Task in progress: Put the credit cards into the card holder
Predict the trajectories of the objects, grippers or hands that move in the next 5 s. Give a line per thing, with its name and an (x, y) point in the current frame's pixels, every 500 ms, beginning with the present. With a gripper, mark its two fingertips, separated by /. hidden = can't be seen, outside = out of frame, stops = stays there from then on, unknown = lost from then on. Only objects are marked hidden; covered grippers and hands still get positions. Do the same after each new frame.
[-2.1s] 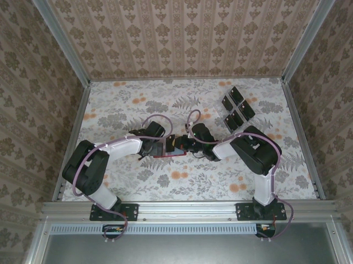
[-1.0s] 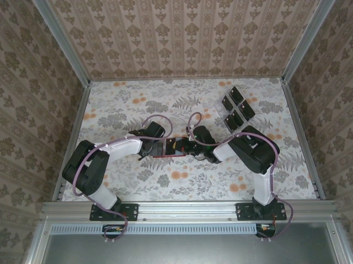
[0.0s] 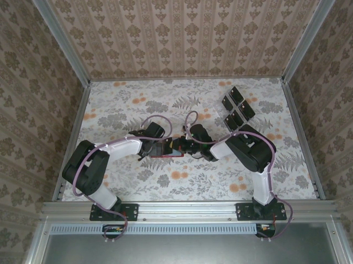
robot's right gripper: (171, 146)/(171, 146) (167, 145)/(173, 147) (171, 145)/(178, 146) (173, 146)/(176, 146) (171, 147)/(172, 148) (167, 146)/(169, 146) (173, 140)/(177, 141) (171, 143)/(174, 143) (168, 144)/(171, 145) (163, 146)/(165, 146) (166, 144)/(171, 144)

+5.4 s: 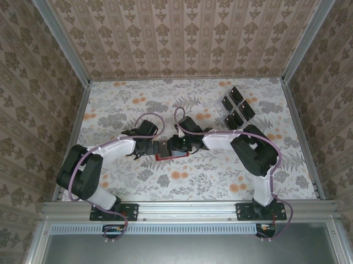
robot's left gripper: (134, 150)/(153, 149) (134, 153)/(152, 152) (134, 153)/(153, 152) (132, 151)/(151, 149) (133, 145)/(151, 143) (134, 145)/(153, 141) (136, 145)/(155, 141) (140, 145)/(158, 141) (144, 150)/(163, 147) stops
robot's right gripper: (168, 147)/(172, 148) (166, 149)/(170, 150) (163, 149)/(167, 150) (169, 135)/(175, 136) (175, 140)/(182, 140) (173, 143)/(180, 142) (173, 145)/(181, 144) (168, 146)/(175, 147) (170, 146)/(178, 146) (170, 139)/(178, 137) (171, 146)/(178, 144)

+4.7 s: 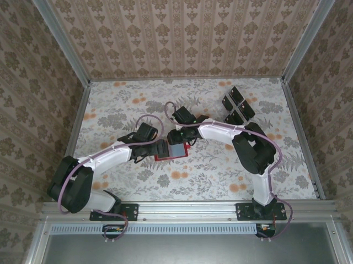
robot's left gripper: (142, 150)/(161, 147) (144, 150)/(162, 148) (147, 151)/(166, 150) (149, 154)/(168, 153) (154, 152)/(173, 152) (152, 151)/(171, 152) (150, 154)/(168, 154) (148, 154)/(167, 154) (145, 153)/(164, 153) (144, 152)/(163, 151) (142, 148)/(161, 147)
robot's right gripper: (171, 141)/(178, 139) (169, 146)/(176, 145) (168, 145)/(175, 145) (168, 145)/(175, 145) (167, 145)/(175, 145) (167, 145)/(174, 145) (170, 142)/(178, 143) (171, 143)/(178, 144) (169, 146)/(176, 148) (170, 148)/(177, 150) (170, 143)/(178, 143)

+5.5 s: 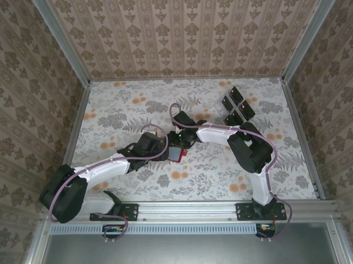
red card holder: (166, 151) (162, 152) (162, 152) (161, 152) (167, 152) (179, 152) stops
black credit card: hidden hidden hidden hidden (159, 152) (170, 153) (170, 153) (170, 153) (169, 154) (170, 154) hidden
robot's left gripper: (146, 149)/(164, 150) (146, 150)/(164, 151) (144, 147)/(162, 148) (142, 147)/(161, 147) (143, 147)/(161, 147) (144, 148)/(162, 148) (145, 151)/(163, 149) (150, 151)/(168, 149) (149, 151)/(168, 148) (150, 150)/(169, 149) (155, 154)/(174, 154)
robot's right gripper: (166, 145)/(174, 146) (164, 144)/(172, 146) (169, 141)/(177, 142) (177, 152)/(183, 151) (189, 145)/(189, 145) (190, 141)/(198, 140) (176, 140)/(184, 139) (175, 144)/(183, 143) (172, 147)/(179, 147) stops

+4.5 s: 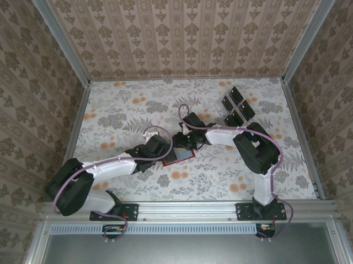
robot's left gripper: (150, 150)/(169, 149) (155, 154)/(174, 154) (158, 152)/(177, 152) (156, 154)/(174, 154) (155, 154)/(174, 154) (155, 154)/(174, 154) (155, 154)/(174, 154) (149, 151)/(168, 150) (136, 149)/(155, 144) (136, 149)/(154, 143) (140, 149)/(158, 145)
robot's right gripper: (171, 146)/(178, 147) (170, 146)/(176, 148) (170, 146)/(176, 148) (170, 146)/(177, 147) (176, 139)/(183, 141) (177, 144)/(184, 146) (174, 146)/(181, 148) (172, 146)/(179, 148) (160, 154)/(167, 155) (163, 144)/(171, 145) (213, 121)/(221, 121)

